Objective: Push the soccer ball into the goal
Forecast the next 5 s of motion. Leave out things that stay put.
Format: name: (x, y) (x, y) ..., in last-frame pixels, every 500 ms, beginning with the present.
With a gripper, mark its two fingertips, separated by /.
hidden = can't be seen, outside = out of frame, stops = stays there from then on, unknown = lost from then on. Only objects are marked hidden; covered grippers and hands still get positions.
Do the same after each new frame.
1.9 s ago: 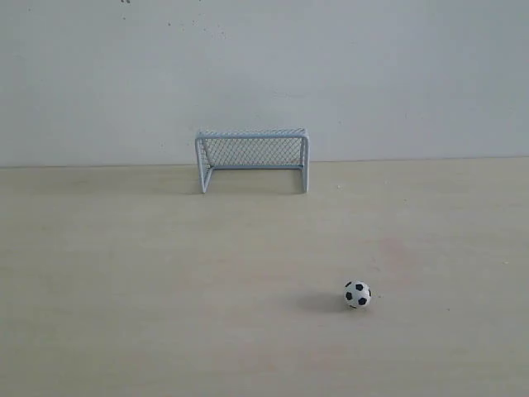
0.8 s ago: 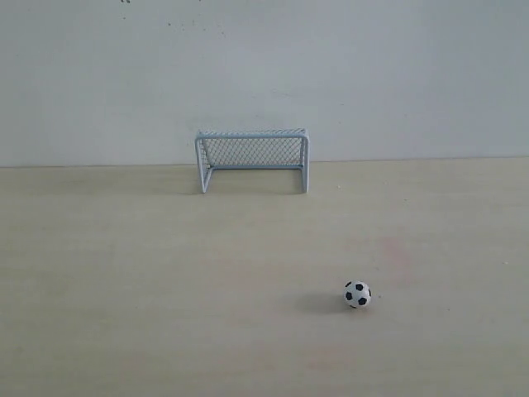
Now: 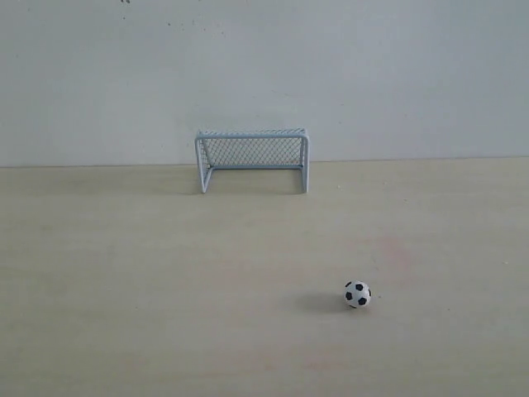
robot's right gripper: outside (485, 256)/(485, 255) (427, 318)/(427, 318) (419, 306)/(419, 306) (419, 306)/(419, 306) (409, 302)/(409, 302) (399, 293)/(399, 293) (443, 305)/(443, 305) (381, 297)/(381, 297) (402, 306)/(402, 306) (376, 307)/(375, 307)

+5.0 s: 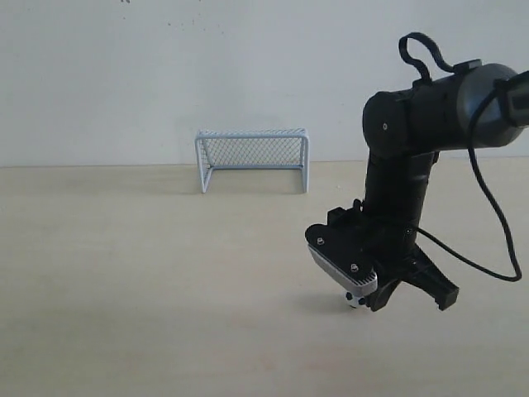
black and white soccer ball: (358, 294) (358, 294) (293, 237) (215, 186) (221, 195) (223, 203) (224, 213) (219, 230) (208, 253) (189, 278) (165, 304)
robot's right gripper: (376, 307)/(375, 307) (384, 317)/(384, 317) (324, 214)/(324, 214) (408, 221)/(408, 220) (489, 230)/(489, 230) (505, 245)/(505, 245) (519, 214)/(520, 213) outside outside outside outside

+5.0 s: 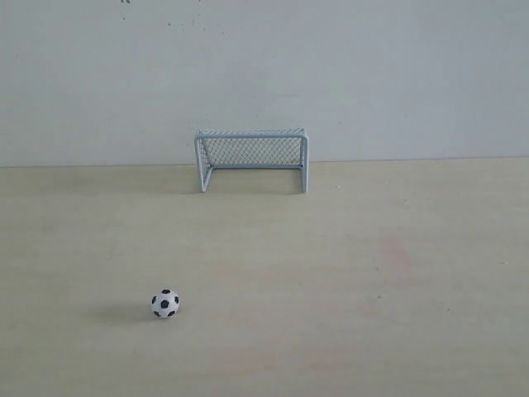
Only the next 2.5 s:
black and white soccer ball: (165, 304) (123, 339) (72, 375) (35, 395) hidden hidden

